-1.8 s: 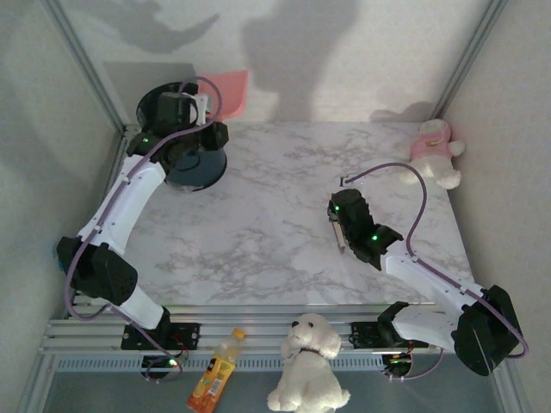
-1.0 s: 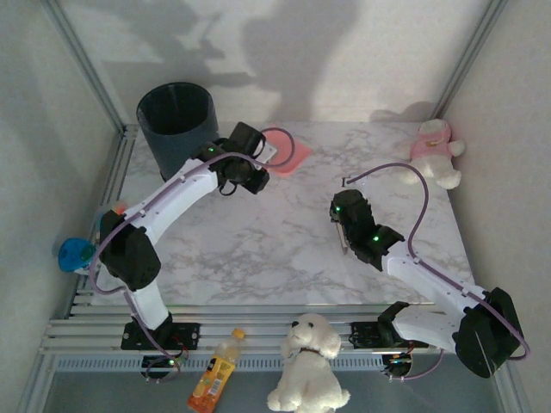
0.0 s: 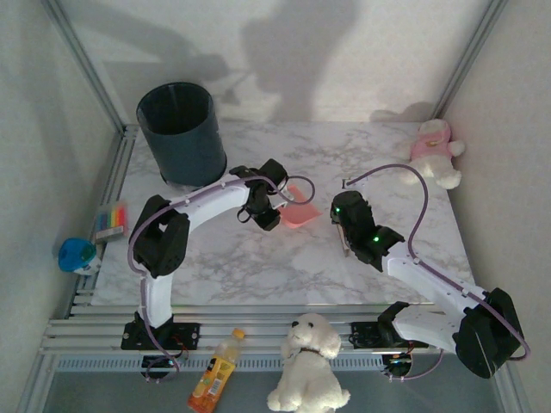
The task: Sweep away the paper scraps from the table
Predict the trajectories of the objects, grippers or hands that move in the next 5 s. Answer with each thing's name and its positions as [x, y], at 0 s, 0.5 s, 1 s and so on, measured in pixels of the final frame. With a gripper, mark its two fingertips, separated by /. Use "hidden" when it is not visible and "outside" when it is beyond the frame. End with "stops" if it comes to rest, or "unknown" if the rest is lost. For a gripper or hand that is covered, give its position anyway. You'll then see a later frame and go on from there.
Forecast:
wooden hand brush: [345, 228] [346, 229] [346, 229] [346, 229] [346, 228] [345, 223] [344, 219] [336, 213] [329, 211] [324, 214] [320, 217]
robot's left gripper: [267, 220]/[271, 225] [266, 226]/[270, 231] [266, 227]/[270, 231] [266, 227]/[270, 231] [266, 226]/[269, 231] [258, 216]/[275, 238] [254, 208]/[273, 230] [237, 190]/[262, 208] [213, 185]/[243, 197] [208, 184]/[238, 195] [206, 183]/[237, 194]
robot's right gripper: [343, 198]/[350, 198] [344, 198]/[351, 198] [344, 198]/[351, 198] [344, 198]/[351, 198] [345, 198]/[352, 199] [345, 198]/[352, 199] [341, 195]/[348, 194] [325, 188]/[331, 187] [312, 188]/[318, 185] [300, 198]/[306, 194] [294, 204]/[299, 201]

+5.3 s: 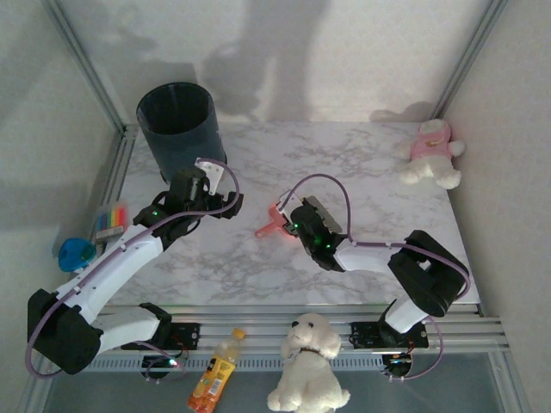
robot's left gripper: [206, 183]/[236, 193] [204, 183]/[235, 193] [203, 182]/[234, 193] [203, 182]/[234, 193] [203, 182]/[234, 193] [203, 182]/[234, 193] [197, 181]/[230, 189] [165, 189]/[199, 185] [150, 207]/[182, 201] [153, 203]/[184, 199] [152, 197]/[181, 194]
robot's right gripper: [291, 207]/[298, 202] [284, 220]/[296, 210] [281, 228]/[293, 216] [281, 233]/[293, 220] [282, 240]/[295, 224] [280, 242]/[295, 223] [290, 223]/[310, 208] [326, 204]/[350, 199] [360, 200]/[385, 201] [370, 209]/[395, 212] [370, 202]/[395, 205]

